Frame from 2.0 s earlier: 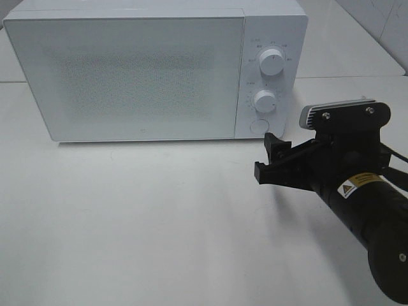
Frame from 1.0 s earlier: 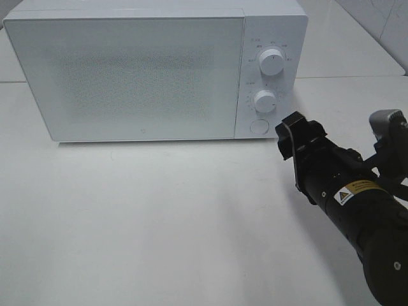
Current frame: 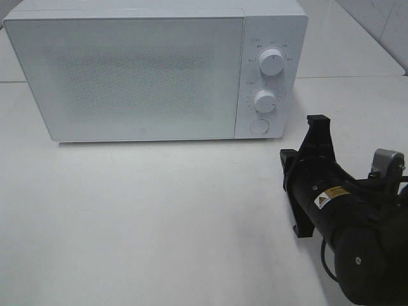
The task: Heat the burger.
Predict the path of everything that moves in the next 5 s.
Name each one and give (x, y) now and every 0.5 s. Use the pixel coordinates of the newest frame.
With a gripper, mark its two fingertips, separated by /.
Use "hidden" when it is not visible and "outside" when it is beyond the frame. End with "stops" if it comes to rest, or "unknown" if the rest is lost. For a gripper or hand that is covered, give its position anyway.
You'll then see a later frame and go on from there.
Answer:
white microwave door: (129, 79) (129, 79) (129, 79) (129, 79) (129, 80) (129, 82) (120, 99) (95, 131) (78, 143) stops
right gripper: (284, 152)/(284, 161) (267, 139)/(267, 147) (265, 126)/(265, 134) (262, 121)/(262, 128) (258, 124)/(258, 130) (257, 123)/(257, 129) (257, 123)/(257, 129) (257, 122)/(257, 127) (255, 126)/(256, 132) (252, 143)/(254, 149) (242, 164)/(246, 163)

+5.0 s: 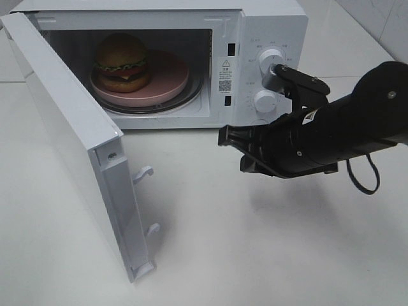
right gripper: (242, 164)/(246, 163) (310, 172)/(314, 169) outside outside outside outside outside outside outside outside (382, 146)/(379, 135)

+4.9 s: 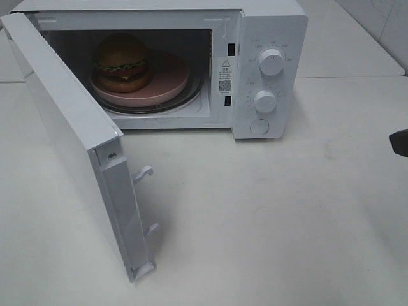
pink plate: (140, 79) (140, 79) (140, 79) (140, 79) (140, 79) (140, 79) (140, 79) (140, 79) (152, 78) (148, 86) (143, 89)
burger: (122, 63) (122, 63) (122, 63) (122, 63) (122, 63) (122, 63) (122, 63) (122, 63) (140, 59) (137, 66) (131, 70)
right gripper: (393, 147)/(390, 136) (340, 142)/(335, 134) (294, 145)/(293, 145) (247, 150)/(248, 155) (210, 130)/(211, 137) (181, 113)/(182, 129) (164, 105)/(166, 129) (155, 99)/(157, 123) (154, 104)/(155, 112) (156, 110)/(157, 118) (163, 112)/(166, 120)

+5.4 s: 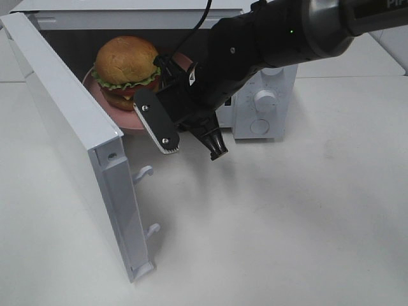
pink plate: (140, 91) (164, 108) (194, 129) (226, 148) (282, 162) (360, 145) (392, 130) (399, 148) (401, 174) (400, 197) (395, 208)
burger: (127, 73) (150, 93) (180, 110) (213, 125) (267, 135) (359, 113) hidden hidden hidden hidden hidden
right gripper: (170, 114)/(173, 121) (199, 128)/(202, 136) (239, 149)/(241, 157) (280, 169)/(282, 177) (338, 193)/(340, 203) (394, 180)/(395, 190) outside outside outside (390, 224)/(392, 236) (388, 222)/(390, 241)

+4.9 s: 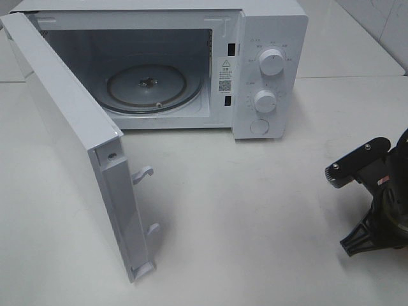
right gripper: (390, 223)/(392, 240) (380, 219)/(383, 241) (387, 218)/(391, 237) (403, 222)/(407, 234) outside outside outside outside outside outside outside

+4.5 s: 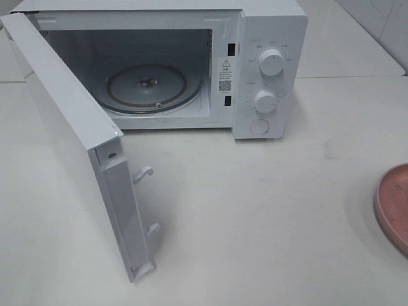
white microwave door: (78, 143) (78, 143) (78, 143) (78, 143) (80, 143) (90, 132) (110, 107) (129, 82) stops
left gripper: outside outside outside outside outside (62, 92)/(66, 98) (117, 77)/(121, 80) (171, 61)/(177, 63) (197, 64)/(203, 66) (213, 88)/(221, 91) outside

